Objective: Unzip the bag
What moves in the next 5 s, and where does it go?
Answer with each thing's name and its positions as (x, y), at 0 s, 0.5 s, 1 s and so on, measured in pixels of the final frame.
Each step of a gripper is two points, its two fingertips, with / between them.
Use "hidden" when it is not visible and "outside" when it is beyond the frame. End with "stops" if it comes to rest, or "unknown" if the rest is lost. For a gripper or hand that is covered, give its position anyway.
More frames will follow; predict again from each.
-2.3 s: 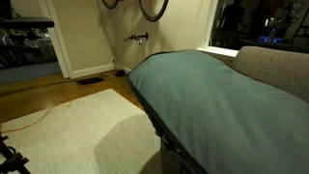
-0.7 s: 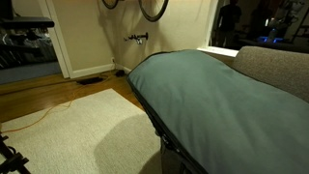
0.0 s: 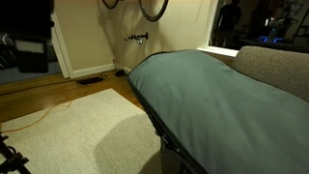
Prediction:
robot gripper: (33, 71)/(32, 64) (71, 81)/(66, 75) (97, 87)/(90, 83) (109, 96)/(105, 87) (108, 96)/(106, 88) (114, 105)/(111, 95) (121, 114)/(117, 103) (128, 124)/(123, 111) (139, 133)/(132, 121) (151, 143)/(142, 132) (157, 147)/(147, 137)

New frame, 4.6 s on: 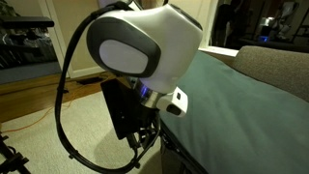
robot gripper: (154, 145)/(144, 134) (158, 148)/(148, 138) (162, 150)/(153, 139) (163, 149)/(154, 139) (163, 148)/(155, 138) (167, 151)/(159, 141) (169, 153)/(162, 143) (171, 155)/(163, 145) (171, 156)/(164, 147) (170, 158)/(164, 149) (168, 160)/(163, 151)

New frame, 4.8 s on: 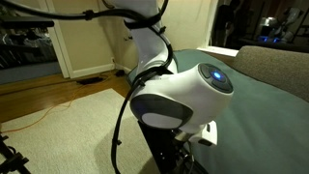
robot gripper: (168, 159)/(164, 150) (167, 161)/(162, 153) (165, 162)/(161, 156) (167, 160)/(164, 156) (167, 158)/(165, 156) (164, 154)/(162, 153) (160, 149)/(158, 147) (154, 136)/(152, 134) (146, 125)/(144, 123) (139, 117)/(137, 115) (134, 111)/(132, 109)

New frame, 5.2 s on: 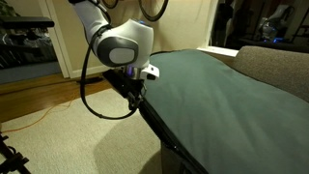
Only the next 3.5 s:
black zipper pull: (134, 106) (131, 102) (129, 97) (127, 94) (127, 92) (127, 93) stops
robot gripper: (132, 109)/(130, 107) (129, 104)/(128, 103) (127, 99)/(125, 98) (125, 97)/(123, 96) (125, 96)/(123, 95) (120, 91)/(116, 92) (112, 83)/(107, 89) (108, 80)/(103, 88)

